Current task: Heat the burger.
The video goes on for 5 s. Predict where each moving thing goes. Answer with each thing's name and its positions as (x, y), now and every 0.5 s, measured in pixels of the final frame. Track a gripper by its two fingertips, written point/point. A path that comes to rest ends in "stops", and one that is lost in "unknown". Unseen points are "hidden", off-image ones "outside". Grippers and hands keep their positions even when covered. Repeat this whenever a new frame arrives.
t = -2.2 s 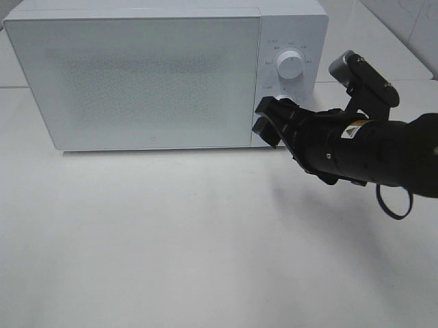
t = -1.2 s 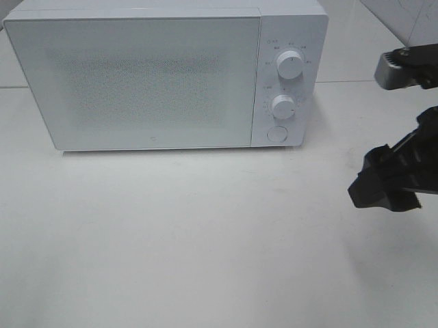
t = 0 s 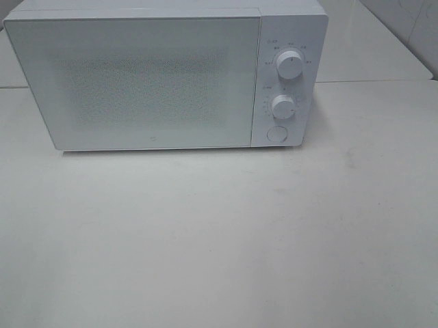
black robot gripper: outside outside outside outside outside (392, 60)/(397, 46) (392, 97)/(396, 67) (360, 138)/(370, 106) (301, 167)/(315, 133) (267, 173)/(285, 141) (254, 167)/(274, 141)

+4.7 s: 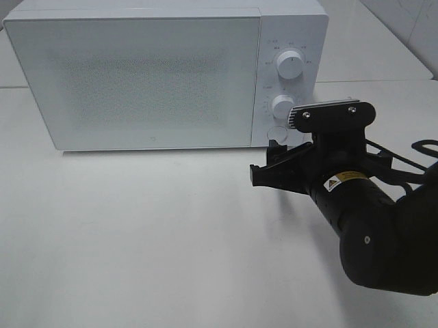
white microwave door: (142, 83) (142, 83) (142, 83) (142, 83) (142, 83) (142, 83) (142, 83) (142, 83) (142, 83) (142, 84) (136, 95)
black robot gripper: (253, 176)/(272, 144) (255, 162)/(276, 139) (285, 139)/(294, 113) (287, 144)/(294, 127) (289, 148)/(294, 140) (287, 146)/(291, 143) (281, 141)/(285, 138) (276, 138)/(280, 136) (276, 134)/(280, 132) (274, 132)/(278, 130) (272, 130)/(276, 128)

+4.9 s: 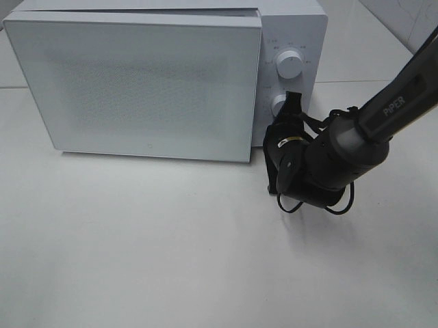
white microwave door: (141, 87) (114, 128) (80, 148) (77, 149) stops
black robot gripper: (272, 130)/(276, 128) (272, 130)/(276, 128) (272, 130)/(276, 128) (271, 130)/(275, 128) (272, 128)/(276, 126) (276, 121)/(280, 118) (285, 135)/(289, 132) (280, 152)/(284, 148) (276, 173)/(279, 169) (275, 172)/(278, 168) (299, 169)/(306, 157)

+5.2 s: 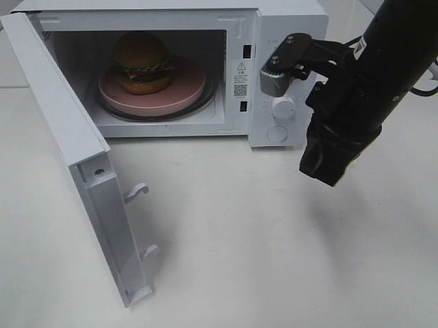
burger: (142, 64) (142, 64) (142, 64) (142, 64) (142, 64) (142, 64) (142, 64) (142, 64) (142, 64) (143, 62) (150, 58)
black robot gripper: (307, 167)/(315, 154) (310, 164)/(322, 146) (309, 159)/(325, 138) (278, 144)/(295, 125) (247, 129)/(265, 112) (216, 124)/(229, 104) (199, 128)/(208, 105) (186, 131)/(195, 105) (182, 126)/(188, 101) (182, 115)/(185, 97) (183, 105)/(185, 98)

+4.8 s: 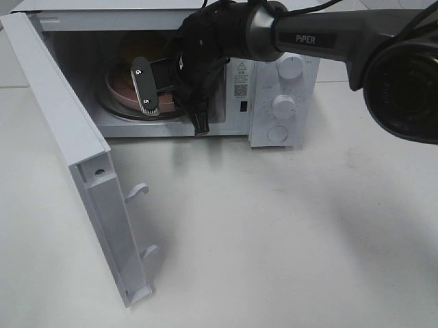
pink plate: (157, 83) (163, 82) (153, 90) (153, 105) (152, 120) (157, 139) (182, 167) (203, 178) (240, 189) (294, 195) (370, 187)
burger: (146, 59) (158, 56) (145, 65) (144, 78) (142, 91) (144, 109) (168, 140) (190, 148) (226, 155) (275, 152) (351, 139)
black robot gripper: (182, 106)/(183, 98) (185, 105)/(187, 97) (183, 109)/(186, 101) (190, 120)/(192, 112) (196, 131)/(199, 123) (207, 148)/(210, 140) (234, 177)/(237, 168) (258, 190)/(261, 181) (295, 205)/(298, 196) (346, 239)/(341, 227) (412, 249)/(404, 232)

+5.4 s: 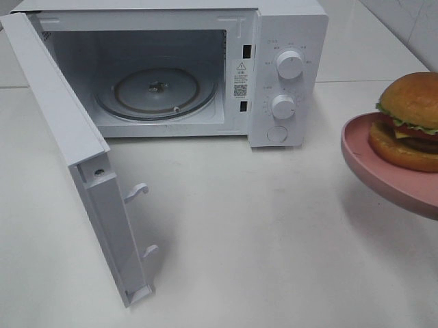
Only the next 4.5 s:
pink plate: (434, 166) (437, 154) hidden hidden hidden (437, 224) stops
black robot gripper: outside outside outside (437, 203)/(437, 194) (436, 218)/(437, 209) (427, 231)/(432, 215) (417, 235)/(429, 206) (409, 223)/(421, 195) outside outside

